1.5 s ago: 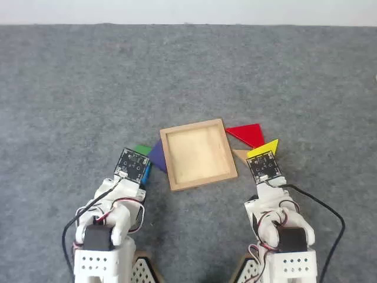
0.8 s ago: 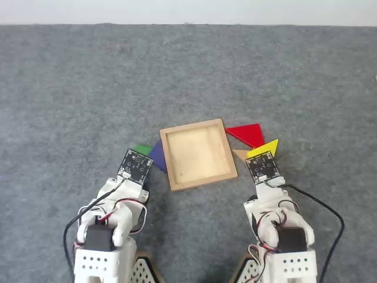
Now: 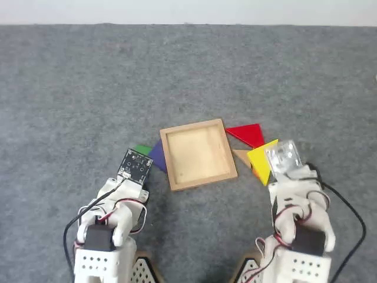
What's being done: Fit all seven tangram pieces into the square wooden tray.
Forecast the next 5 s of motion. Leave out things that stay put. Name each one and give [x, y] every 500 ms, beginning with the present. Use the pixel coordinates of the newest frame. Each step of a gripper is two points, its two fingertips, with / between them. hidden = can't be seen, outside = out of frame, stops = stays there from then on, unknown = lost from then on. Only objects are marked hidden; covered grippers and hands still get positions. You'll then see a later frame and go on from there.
yellow large triangle: [263, 159] [263, 160] [263, 160] [264, 166] [268, 189] [272, 207] [272, 207] [272, 207] [286, 207] [315, 207] [315, 207]
red large triangle: [250, 135] [250, 135] [250, 135] [249, 134] [244, 128] [241, 124] stops
orange parallelogram: [258, 167] [258, 167] [258, 167] [258, 168] [258, 168] [259, 172] hidden hidden [261, 171] [269, 166] [269, 166]
right gripper: [279, 171]/[284, 170] [271, 162]/[277, 162] [264, 154]/[270, 153] [259, 147]/[264, 147] [259, 149]/[264, 149] [260, 152]/[266, 152] [253, 168]/[257, 166] [258, 195]/[262, 191] [271, 194]/[275, 191] [319, 182]/[325, 180] [310, 185]/[321, 183]

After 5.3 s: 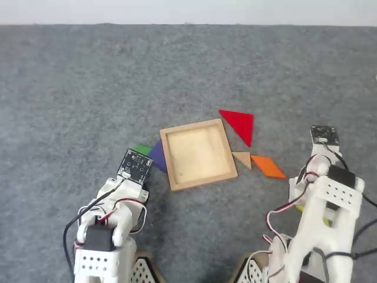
yellow large triangle: [315, 207] [315, 207] [319, 209] hidden hidden hidden [319, 208] hidden hidden [202, 135] hidden
right gripper: [306, 193]/[326, 195] [303, 204]/[327, 203] [306, 207]/[329, 206] [306, 206]/[330, 200] [305, 209]/[329, 202] [305, 212]/[328, 205] [307, 211]/[327, 204] [296, 190]/[316, 183] [254, 168]/[271, 159] [204, 147]/[218, 136] [192, 143]/[201, 127]

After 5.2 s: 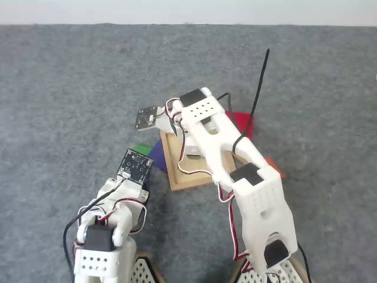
right gripper: [191, 144]/[197, 126] [190, 146]/[191, 126] [189, 146]/[190, 123] [206, 131]/[217, 113] [224, 116]/[244, 103] [228, 122]/[248, 109] [231, 129]/[251, 114] [233, 131]/[252, 116] [233, 131]/[251, 116] [234, 130]/[250, 117] [232, 127]/[246, 116]

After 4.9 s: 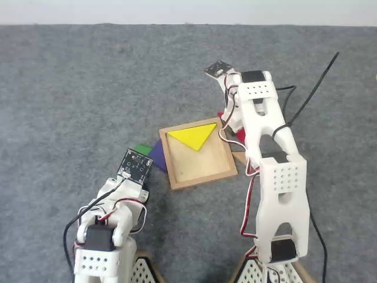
red large triangle: [239, 127] [239, 127] [239, 127] [239, 127] [222, 119] [217, 115] [216, 115] hidden hidden hidden [200, 144]
square wooden tray: [199, 153] [199, 153] [199, 153] [199, 153] [196, 154] [193, 156] stops
right gripper: [234, 129]/[249, 117] [223, 121]/[237, 110] [231, 131]/[246, 116] [234, 133]/[246, 119] [222, 129]/[233, 114] [213, 122]/[226, 110] [210, 120]/[224, 108] [204, 129]/[218, 116] [194, 143]/[207, 130] [184, 157]/[197, 144] [194, 145]/[210, 135]

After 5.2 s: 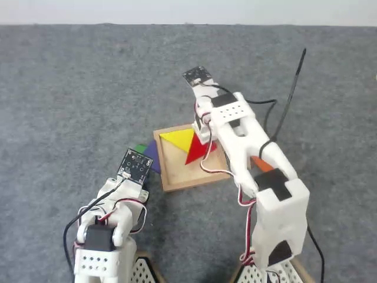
red large triangle: [200, 144] [190, 150] [179, 155] [173, 158] stops
left gripper: [133, 179]/[138, 180] [133, 179]/[138, 180] [133, 179]/[138, 180] [133, 179]/[138, 180] [133, 179]/[138, 180] [133, 179]/[138, 180] [126, 177]/[131, 178] [118, 174]/[123, 176] [122, 161]/[127, 163] [127, 148]/[132, 150] [127, 140]/[132, 141]
right gripper: [199, 140]/[215, 132] [187, 146]/[203, 138] [176, 152]/[191, 143] [184, 157]/[199, 149] [221, 160]/[235, 155] [258, 163]/[272, 160] [265, 164]/[279, 162] [265, 165]/[279, 163] [265, 166]/[279, 163] [266, 167]/[280, 164] [271, 166]/[285, 164]

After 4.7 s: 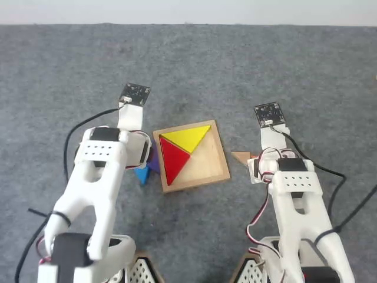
orange parallelogram: [269, 166] [269, 166] [270, 166] [272, 165] [273, 164] [281, 161] [281, 160] [281, 160] hidden [277, 163] [256, 159]
left gripper: [128, 143]/[134, 144] [125, 138]/[131, 140] [122, 139]/[128, 141] [119, 142]/[125, 143] [116, 144]/[121, 146] stops
right gripper: [266, 167]/[280, 165] [274, 165]/[288, 164] [273, 164]/[287, 162] [270, 162]/[283, 159] [267, 161]/[279, 156] [281, 146]/[296, 142] [273, 160]/[290, 150] [273, 165]/[288, 153] [272, 168]/[285, 157] [272, 165]/[283, 157] [250, 156]/[262, 149]

